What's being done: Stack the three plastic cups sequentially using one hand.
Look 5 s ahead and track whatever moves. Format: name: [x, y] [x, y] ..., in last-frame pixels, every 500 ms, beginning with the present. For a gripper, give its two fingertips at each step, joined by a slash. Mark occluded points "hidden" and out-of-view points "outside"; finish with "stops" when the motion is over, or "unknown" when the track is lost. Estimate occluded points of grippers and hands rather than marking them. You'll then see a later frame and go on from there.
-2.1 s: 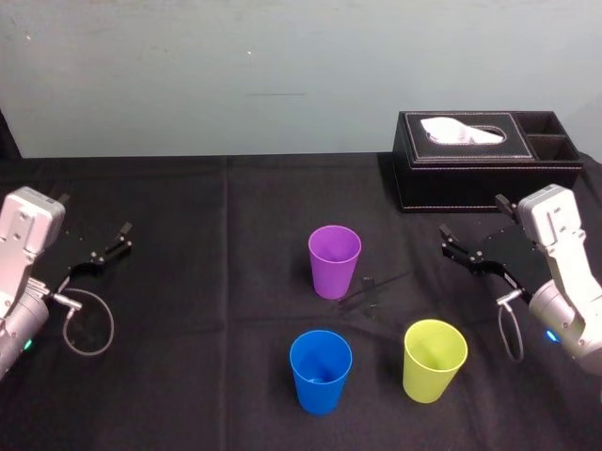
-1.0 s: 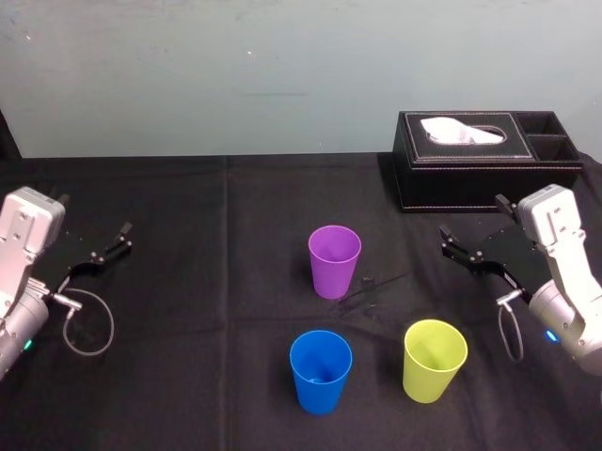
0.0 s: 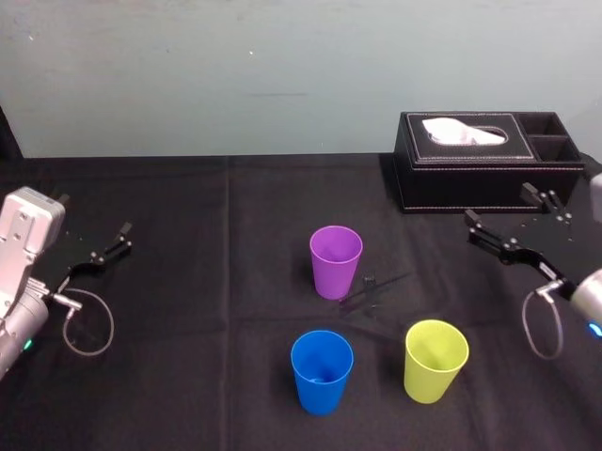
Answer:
robot's right gripper: [467, 208]/[519, 185] [487, 236]/[534, 205] [493, 295]/[527, 248] [495, 346]/[520, 291] [475, 379]/[496, 322] [456, 393]/[475, 337] [442, 391]/[460, 337] [428, 386]/[446, 333] [408, 381]/[427, 330] [410, 377]/[426, 334] [411, 373]/[425, 336]

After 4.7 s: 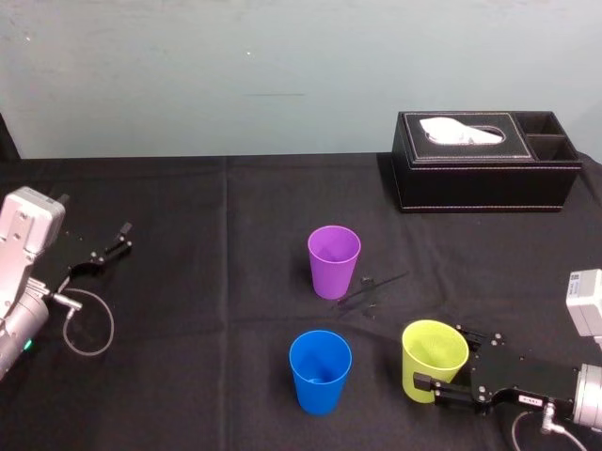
lime green plastic cup: [433, 359] [433, 359] [439, 329] [439, 271] [412, 230] [376, 215] [348, 211] [335, 213] [333, 214] [335, 216] [337, 219]
robot's right gripper: [411, 374]/[425, 336] [411, 373]/[425, 336] [415, 347]/[432, 312] [415, 278]/[437, 247] [385, 234]/[409, 205] [348, 219]/[373, 191] [321, 219]/[346, 191] [310, 220]/[334, 192] [309, 221]/[333, 194] [312, 224]/[336, 197] [314, 225]/[338, 199]

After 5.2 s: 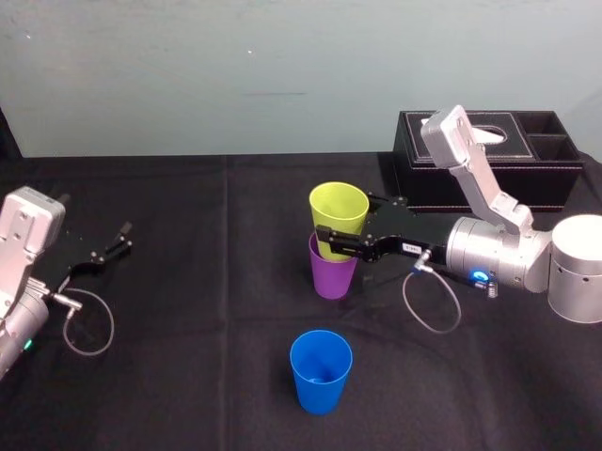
lime green plastic cup: [339, 220] [340, 222] [340, 222] [338, 237] [335, 253] stops
robot's right gripper: [315, 226]/[339, 201] [317, 228]/[341, 203] [317, 228]/[342, 202] [313, 233]/[346, 199] [324, 234]/[358, 197] [364, 273]/[394, 229] [368, 333]/[394, 283] [360, 374]/[382, 319] [346, 391]/[366, 335] [334, 400]/[354, 343] [322, 401]/[342, 345]

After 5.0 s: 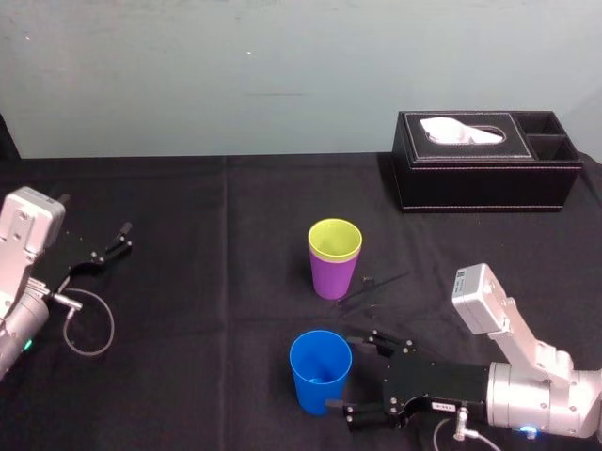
blue plastic cup: [321, 370] [321, 370] [321, 370] [318, 373] [320, 370] [337, 332] [370, 253] [366, 210] [348, 204] [341, 207] [337, 209]
robot's right gripper: [322, 401]/[342, 345] [311, 402]/[331, 345] [299, 400]/[319, 344] [301, 394]/[317, 350] [301, 392]/[316, 350] [317, 357]/[336, 317] [350, 266]/[376, 233] [346, 215]/[374, 185] [325, 212]/[352, 185] [318, 214]/[345, 187] [316, 216]/[342, 189]

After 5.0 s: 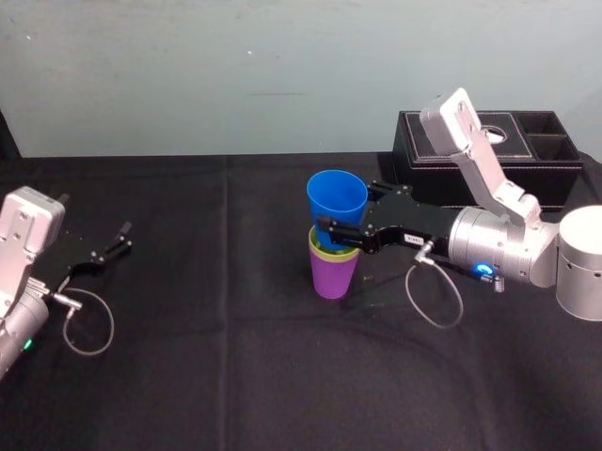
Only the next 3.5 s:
blue plastic cup: [337, 209] [336, 212] [336, 215] [336, 223] [336, 234] [337, 245] stops
robot's right gripper: [316, 216]/[342, 189] [314, 222]/[340, 195] [315, 223]/[341, 197] [311, 228]/[346, 193] [315, 222]/[352, 185] [378, 200]/[420, 170] [423, 217]/[465, 189] [425, 221]/[467, 192]

